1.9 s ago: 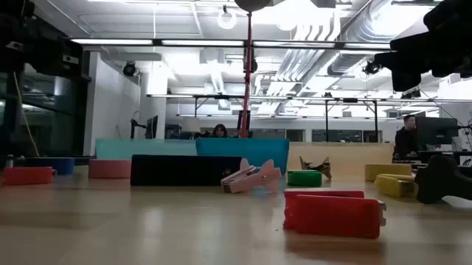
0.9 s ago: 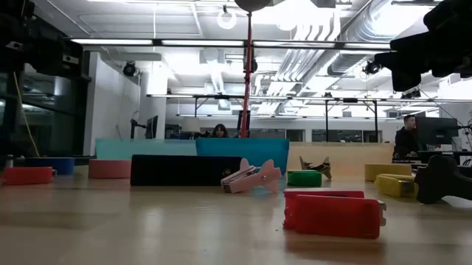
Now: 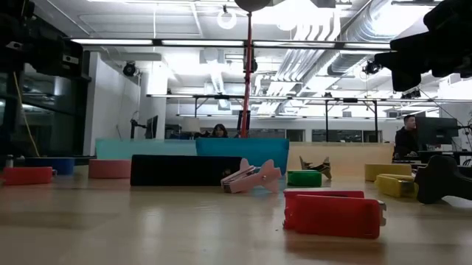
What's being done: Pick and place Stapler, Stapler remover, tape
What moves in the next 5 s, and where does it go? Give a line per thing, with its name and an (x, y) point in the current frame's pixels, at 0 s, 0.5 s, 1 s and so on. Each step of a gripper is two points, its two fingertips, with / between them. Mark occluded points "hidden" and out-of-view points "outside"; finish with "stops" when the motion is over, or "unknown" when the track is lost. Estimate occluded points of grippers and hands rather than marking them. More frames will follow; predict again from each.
robot's left gripper: (60, 53)/(11, 40) (94, 55)/(66, 55) (94, 51)/(66, 50) (104, 24)/(82, 8) (117, 28)/(117, 11) (124, 24)/(129, 13) (164, 33)/(175, 27) (186, 73)/(192, 67) (145, 99)/(154, 96) (109, 111)/(121, 111) (83, 128)/(98, 129)

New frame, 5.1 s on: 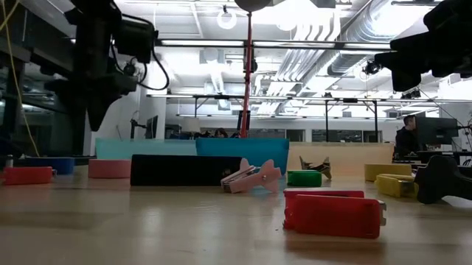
dark blue tape roll: (49, 166) (49, 166) (49, 166) (48, 166) (47, 166) (83, 145) (123, 124) (134, 128) (131, 146) hidden hidden
robot's left gripper: (79, 131)/(94, 131) (52, 144)/(67, 146) (37, 157)/(53, 160) (31, 160)/(44, 163) (36, 161)/(39, 162) (78, 146)/(80, 146) (116, 118)/(118, 119) (128, 123)/(130, 123) (125, 137)/(129, 139) (125, 133)/(131, 135) (113, 117)/(121, 117)

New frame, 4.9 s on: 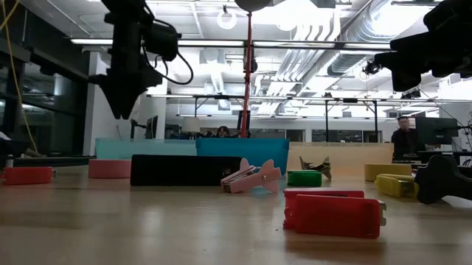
pink tape roll: (111, 169) (111, 169) (111, 169) (111, 169) (110, 169) (113, 162) (138, 131) (158, 117) (160, 140) hidden hidden
robot's left gripper: (118, 118)/(125, 119) (111, 113)/(120, 113) (105, 125)/(113, 126) (109, 147)/(118, 148) (100, 163)/(111, 168) (100, 169)/(102, 170) (123, 129)/(125, 129) (150, 117)/(152, 118) (154, 140)/(157, 141) (151, 151)/(154, 151) (148, 152)/(151, 152)

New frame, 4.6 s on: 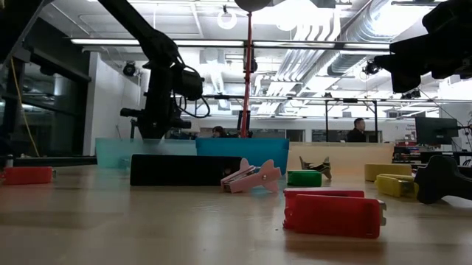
robot's left gripper: (148, 151)/(151, 151) (147, 154)/(149, 155) (140, 153)/(148, 156) (134, 122)/(143, 125) (97, 101)/(100, 100) (31, 111)/(31, 108) outside outside outside outside outside

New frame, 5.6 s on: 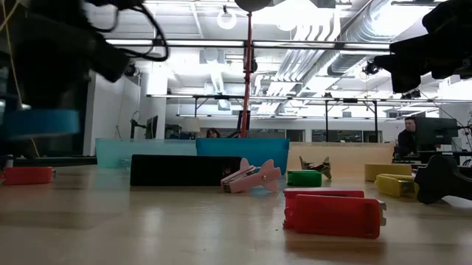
light blue tape roll: (41, 124) (142, 114) (168, 118) (155, 132) hidden hidden hidden hidden hidden hidden hidden
robot's left gripper: (45, 131)/(45, 131) (148, 112)/(150, 112) (162, 123)/(164, 123) (144, 135)/(146, 135) (138, 145)/(140, 146) (133, 151)/(136, 152) (131, 152)/(138, 154) (136, 138)/(143, 139) (169, 104)/(175, 101) (185, 79)/(190, 74) (193, 46)/(198, 39)
robot's right gripper: (389, 50)/(375, 60) (389, 50)/(375, 61) (389, 50)/(375, 61) (389, 50)/(375, 61) (389, 50)/(375, 61) (389, 50)/(375, 61) (389, 50)/(375, 61) (389, 50)/(375, 61) (389, 50)/(375, 61) (433, 34)/(404, 48) (429, 35)/(402, 48)

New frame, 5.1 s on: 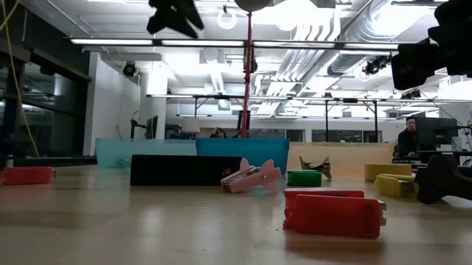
robot's left gripper: (197, 39)/(202, 31) (210, 13)/(215, 1) outside outside outside outside outside outside outside outside outside
robot's right gripper: (429, 35)/(401, 49) (415, 13)/(394, 37) outside outside/(346, 7) (344, 57)/(357, 73) (378, 138)/(396, 139) (369, 157)/(385, 156) (373, 171)/(388, 171) (378, 171)/(380, 171) (323, 121)/(325, 122) outside

